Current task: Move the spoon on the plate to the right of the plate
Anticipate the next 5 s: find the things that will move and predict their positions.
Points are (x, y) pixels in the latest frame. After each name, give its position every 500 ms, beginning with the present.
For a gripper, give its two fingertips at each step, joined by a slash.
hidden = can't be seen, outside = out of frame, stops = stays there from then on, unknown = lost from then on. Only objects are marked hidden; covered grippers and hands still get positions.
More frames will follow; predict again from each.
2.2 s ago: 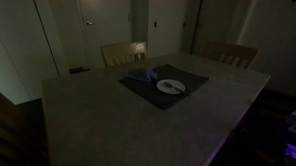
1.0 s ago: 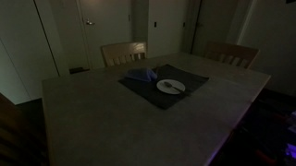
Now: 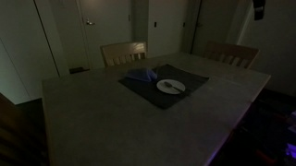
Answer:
gripper: (260, 17)/(259, 19) (243, 27)/(244, 29) (234, 32)/(237, 35) (224, 34)/(223, 38) (202, 39)/(198, 44) (189, 47)/(185, 52) (181, 57)/(179, 62) (178, 62)/(177, 68) (177, 63)/(177, 69) (177, 69)/(178, 76) (174, 76)/(175, 84)

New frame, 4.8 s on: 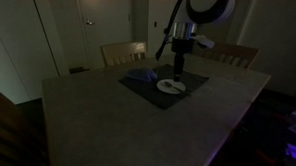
metal spoon: (176, 89) (176, 89) (176, 89) (176, 89) (175, 88) (177, 87) (185, 84) (190, 81) (187, 81) (184, 81) (180, 79)
gripper: (175, 74)/(176, 81) (174, 79)/(174, 87) (174, 82)/(172, 89) (175, 85)/(173, 90) (175, 88)/(174, 90) (175, 89)/(175, 90) (184, 86)/(184, 86) (190, 82)/(189, 82) (185, 83)/(184, 83) (183, 81)/(182, 82) (179, 77)/(178, 78)

